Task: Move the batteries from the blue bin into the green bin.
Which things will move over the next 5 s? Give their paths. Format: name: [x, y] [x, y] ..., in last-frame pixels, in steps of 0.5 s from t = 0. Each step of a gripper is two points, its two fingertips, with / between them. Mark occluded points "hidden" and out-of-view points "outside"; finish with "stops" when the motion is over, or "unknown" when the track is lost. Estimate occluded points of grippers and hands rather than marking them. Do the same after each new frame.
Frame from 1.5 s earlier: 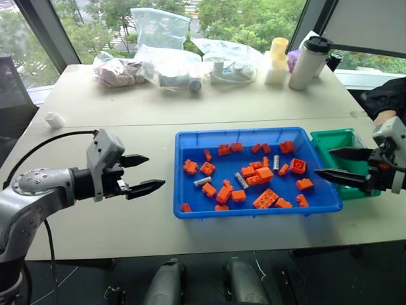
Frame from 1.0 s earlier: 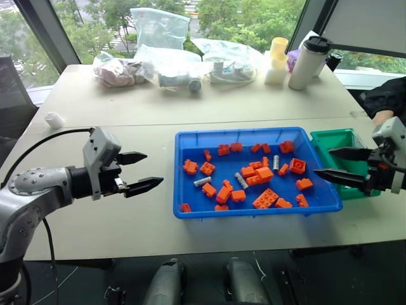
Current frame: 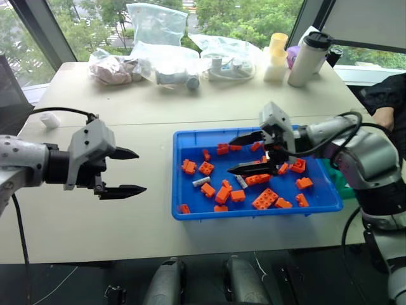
grey battery: [202, 182] [200, 182] [199, 182] [206, 167] [265, 127] [344, 137] hidden hidden hidden hidden hidden
square orange block: [207, 168] hidden hidden hidden [219, 170] stops
small orange block: [209, 190] [212, 189] [215, 188] stops
left gripper: [140, 156]/[147, 189] [142, 157]/[151, 190] [145, 158]/[155, 190] [153, 154]/[164, 185] [180, 134]/[191, 166] [207, 125]/[217, 154] [213, 125]/[223, 155] [202, 139]/[208, 172] [201, 144]/[206, 178] stops
right gripper: [228, 143]/[226, 170] [216, 157]/[214, 176] [204, 171]/[201, 182] [206, 163]/[203, 170] [264, 124]/[260, 129] [342, 136]/[339, 140] [354, 132]/[349, 136] [278, 153]/[263, 167] [248, 169]/[231, 187] [245, 168]/[228, 185] [244, 170]/[229, 186]

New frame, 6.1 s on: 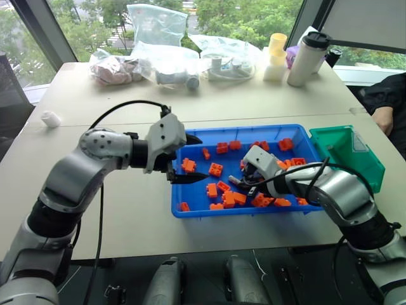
grey battery: [237, 182] [294, 161] [363, 136] [345, 166] [345, 166] hidden hidden hidden hidden hidden hidden
grey battery: hidden hidden [276, 159] [276, 159] [280, 161] [280, 161] hidden hidden [275, 159] [276, 160] [288, 153]
large rounded orange block: [278, 168] [278, 168] [278, 168] [278, 168] [282, 170] [281, 170] [265, 160] [234, 166] [216, 175] stops
narrow orange block: hidden hidden [267, 174] [267, 174] [271, 176] [269, 175] [252, 183] stops
left gripper: [203, 142]/[209, 176] [217, 135]/[222, 169] [236, 126]/[241, 159] [236, 126]/[241, 159] [223, 133]/[227, 166] [223, 132]/[227, 166] [221, 132]/[226, 165] [222, 133]/[226, 166] [221, 135]/[225, 167] [216, 140]/[220, 171] [218, 136]/[222, 169]
right gripper: [240, 179]/[237, 186] [295, 160]/[292, 165] [362, 136]/[358, 139] [353, 128]/[348, 132] [296, 153]/[281, 166] [290, 163]/[273, 177] [274, 159]/[266, 168] [269, 151]/[257, 164] [284, 146]/[268, 162] [277, 152]/[265, 166] [289, 150]/[284, 155]

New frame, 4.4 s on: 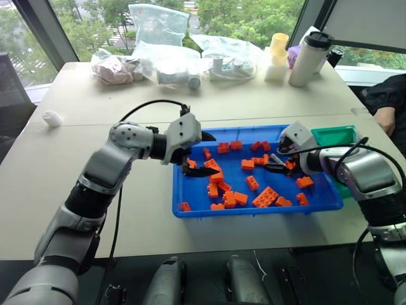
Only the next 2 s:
grey battery: [277, 159] [275, 161] [343, 122] [358, 138] hidden
left gripper: [216, 140]/[220, 172] [216, 139]/[219, 170] [228, 128]/[232, 162] [240, 123]/[246, 156] [221, 115]/[228, 146]
right gripper: [277, 151]/[263, 166] [276, 158]/[271, 163] [340, 120]/[336, 124] [353, 137]/[349, 141] [339, 125]/[332, 128]

